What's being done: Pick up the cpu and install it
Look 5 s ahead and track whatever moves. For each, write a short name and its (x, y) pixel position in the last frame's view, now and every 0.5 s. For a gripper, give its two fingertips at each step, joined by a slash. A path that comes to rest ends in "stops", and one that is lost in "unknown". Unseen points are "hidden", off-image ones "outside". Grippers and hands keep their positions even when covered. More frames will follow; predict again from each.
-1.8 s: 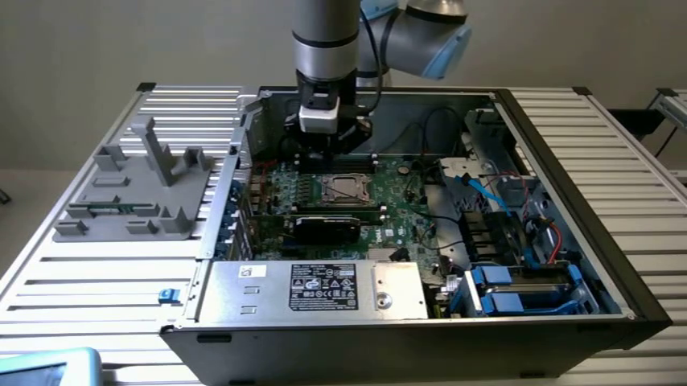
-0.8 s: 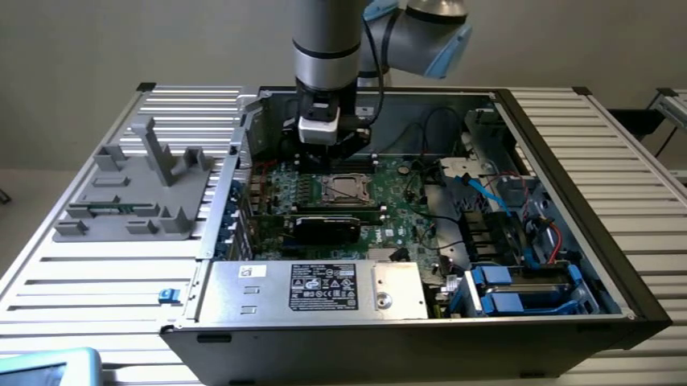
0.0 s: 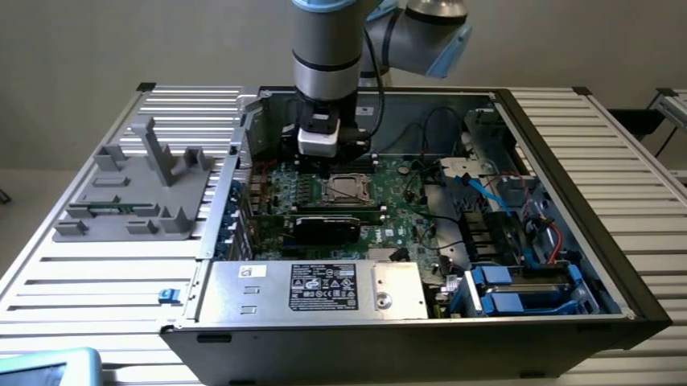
gripper: (325, 175)/(326, 175) (324, 179)/(325, 180) (324, 183)/(325, 183) (324, 182)/(325, 182) (324, 181)/(325, 181) (324, 184)/(325, 184) (324, 185)/(325, 186) (325, 185)/(326, 185) (324, 185)/(326, 186) stops

